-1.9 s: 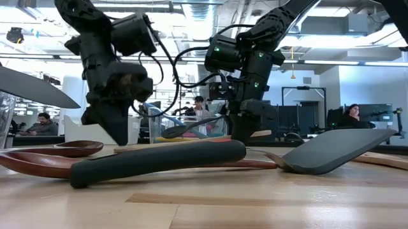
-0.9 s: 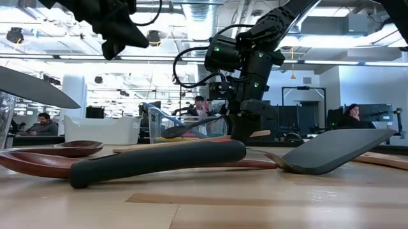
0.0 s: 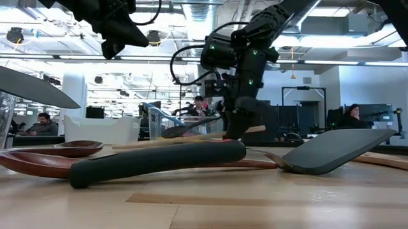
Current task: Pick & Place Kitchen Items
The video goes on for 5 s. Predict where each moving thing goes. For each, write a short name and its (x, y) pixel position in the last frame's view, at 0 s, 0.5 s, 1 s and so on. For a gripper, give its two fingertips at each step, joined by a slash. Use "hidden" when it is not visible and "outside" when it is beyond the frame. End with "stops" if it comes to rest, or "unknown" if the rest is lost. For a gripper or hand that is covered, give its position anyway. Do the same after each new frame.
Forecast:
light wooden spatula: (187, 139) (187, 123) (193, 103) (203, 77) (208, 88) (208, 100) (208, 105) (209, 108) (210, 112) (209, 116) (208, 120)
robot's right gripper: (226, 148)/(224, 146) (226, 129)/(224, 129) (230, 109)/(229, 109) (230, 72)/(231, 72) (232, 103)/(232, 102) (228, 104)/(228, 103) (227, 108)/(228, 107) (225, 107)/(226, 106) (230, 108)/(230, 107) (232, 108)/(231, 106) (242, 92)/(240, 90)

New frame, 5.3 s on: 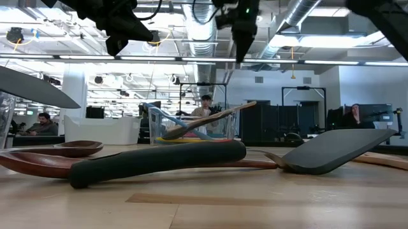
tan wooden spoon: (375, 159) (375, 159) (375, 159) (375, 159) (375, 159) (375, 159) (375, 159) (375, 159) (375, 159) (361, 149) hidden
robot's left gripper: (152, 38)/(152, 38) (152, 38)/(152, 38) (152, 38)/(152, 38) (152, 37)/(152, 37) (153, 19)/(153, 19) (143, 2)/(143, 2) (160, 16)/(160, 16) (164, 28)/(164, 28) stops
robot's right gripper: (240, 64)/(240, 64) (234, 41)/(239, 45) (232, 28)/(235, 34) (269, 17)/(269, 17) (300, 23)/(300, 23) (319, 54)/(319, 54) (359, 117)/(359, 117) (375, 153)/(375, 153) (342, 164)/(342, 164) (316, 153)/(316, 153) (308, 149)/(308, 149)

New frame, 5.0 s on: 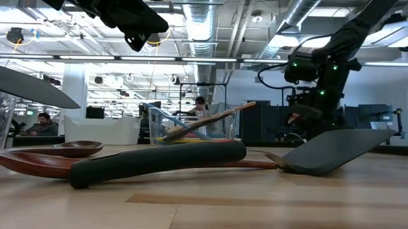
tan wooden spoon: hidden hidden hidden hidden hidden (307, 154) (305, 154) (301, 155) stops
robot's right gripper: (308, 149)/(308, 149) (306, 146)/(306, 146) (309, 133)/(309, 133) (326, 140)/(326, 140) (327, 158)/(327, 158) (297, 148)/(297, 148) (296, 150)/(296, 150) (306, 147)/(306, 147) (299, 165)/(299, 165) (264, 162)/(264, 162) (258, 148)/(258, 148)

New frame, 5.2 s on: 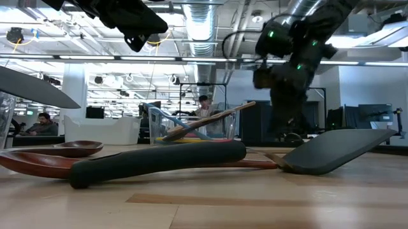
tan wooden spoon: (301, 153) (301, 153) (301, 153) (301, 153) (301, 153) (301, 153) (301, 153) (299, 150) (295, 141) (290, 131) (288, 128)
robot's left gripper: (165, 26)/(165, 26) (157, 46)/(157, 46) (167, 18)/(167, 18) (177, 20)/(177, 20) (192, 23)/(192, 23) (236, 46)/(236, 46) (238, 58)/(238, 58) (238, 57)/(238, 57) (238, 57)/(238, 57) (237, 61)/(237, 61) (247, 58)/(247, 58)
robot's right gripper: (269, 133)/(269, 133) (291, 112)/(291, 112) (309, 127)/(309, 127) (327, 139)/(327, 139) (327, 140)/(327, 140) (333, 142)/(333, 142) (330, 140)/(330, 140) (332, 146)/(332, 146) (338, 152)/(338, 152) stops

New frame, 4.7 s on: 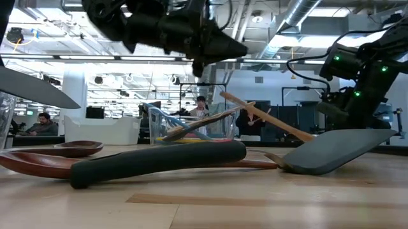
robot's left gripper: (245, 48)/(245, 48) (240, 55)/(241, 55) (239, 90)/(239, 90) (242, 90)/(242, 90) (250, 96)/(250, 96) (241, 98)/(242, 97) (243, 98)/(246, 94) (237, 122)/(240, 119) (243, 119)/(246, 117) stops

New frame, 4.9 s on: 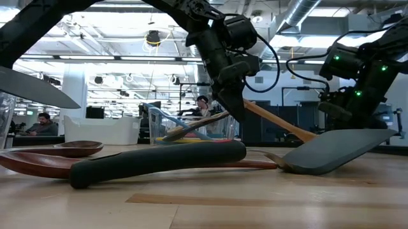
tan wooden spoon: (288, 127) (288, 127) (286, 124) (285, 121) (283, 118) (259, 44) (222, 64) (189, 100) (186, 111) (190, 107) (193, 106)
robot's left gripper: (244, 118)/(245, 118) (244, 119)/(245, 118) (245, 119)/(246, 118) (243, 120)/(244, 119) (242, 112)/(243, 112) (228, 45)/(230, 44) (186, 52)/(188, 51) (161, 100)/(163, 100) (159, 110)/(161, 110) stops
robot's right gripper: (335, 154)/(335, 154) (335, 154)/(335, 154) (337, 152)/(337, 152) (350, 132)/(350, 132) (364, 120)/(364, 120) (361, 118)/(361, 118) stops

